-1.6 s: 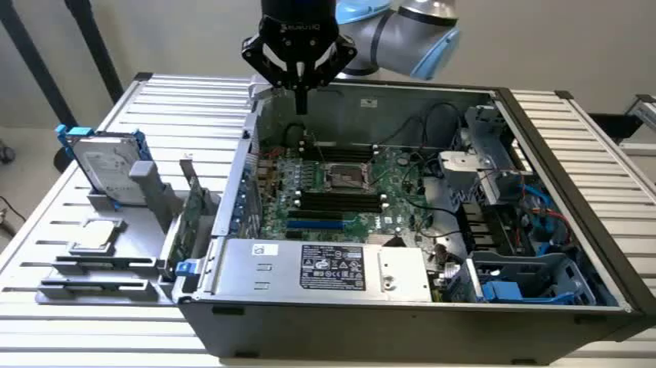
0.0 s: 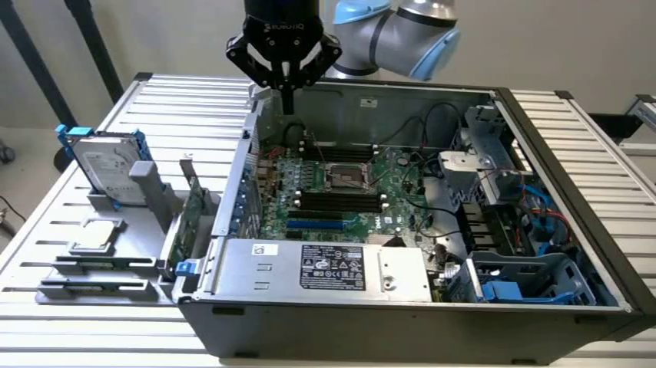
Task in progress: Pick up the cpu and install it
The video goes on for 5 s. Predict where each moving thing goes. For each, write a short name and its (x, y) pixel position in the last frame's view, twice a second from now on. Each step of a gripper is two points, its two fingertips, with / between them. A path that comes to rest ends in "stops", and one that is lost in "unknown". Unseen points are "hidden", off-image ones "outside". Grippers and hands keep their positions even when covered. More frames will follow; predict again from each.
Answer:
gripper: (290, 111)/(289, 111) (272, 111)/(272, 111) (255, 112)/(255, 112) (238, 113)/(238, 113) (221, 115)/(220, 115) (204, 119)/(203, 119) (186, 123)/(186, 123) (169, 127)/(169, 127) (152, 131)/(152, 131) (136, 136)/(135, 136) (119, 140)/(119, 140)

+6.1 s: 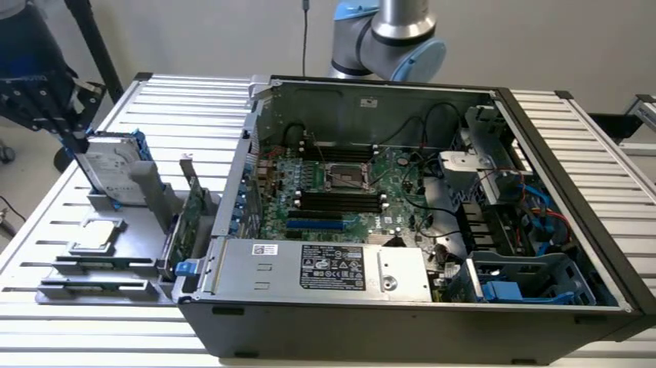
gripper: (85, 150)/(84, 150) (80, 155)/(79, 155) (79, 159)/(79, 159) (79, 160)/(78, 160) (79, 160)/(79, 160) (78, 160)/(78, 160) (75, 162)/(75, 162) (72, 166)/(71, 166) (79, 168)/(64, 168) (84, 172)/(53, 172) (85, 177)/(46, 177)

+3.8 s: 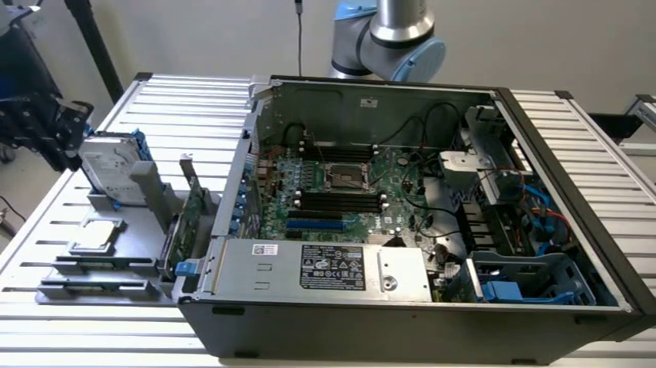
gripper: (75, 168)/(67, 168) (83, 170)/(56, 170) (86, 175)/(47, 175) (86, 179)/(47, 180) (88, 184)/(51, 184) (90, 189)/(53, 189) (92, 193)/(56, 193) (94, 198)/(59, 198) (97, 203)/(61, 203) (99, 208)/(64, 207) (101, 212)/(66, 212)

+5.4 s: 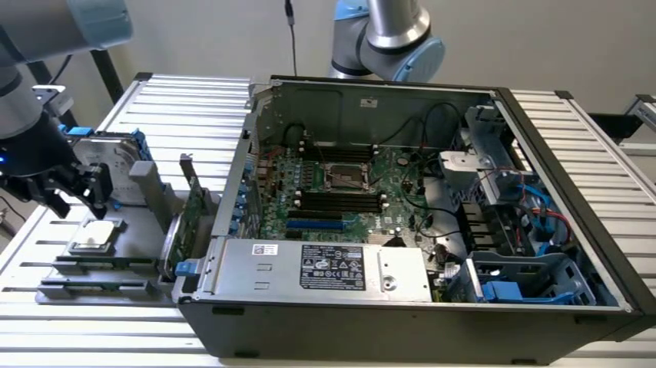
gripper: (102, 216)/(68, 216) (104, 222)/(70, 222) (108, 227)/(75, 226) (109, 228)/(76, 228) (110, 229)/(75, 228) (113, 231)/(75, 230) (114, 233)/(76, 232) stops

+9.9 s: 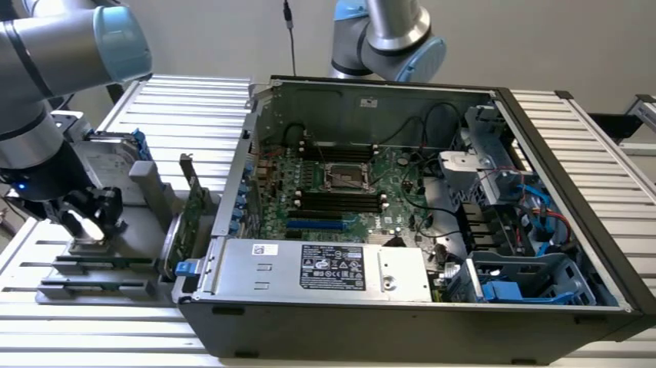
square silver CPU chip: (91, 231) (84, 223) (77, 214) (69, 204) (62, 194) (53, 184) (47, 172) (49, 158) (55, 145) (71, 137) (90, 134)
gripper: (110, 235)/(80, 234) (105, 228)/(74, 226) (98, 218)/(67, 217) (91, 209)/(59, 207) (84, 198)/(50, 197) (78, 187)/(42, 185) (73, 175)/(36, 173) (74, 161)/(35, 160) (82, 148)/(43, 146) (98, 141)/(58, 140) (115, 137)/(76, 136)

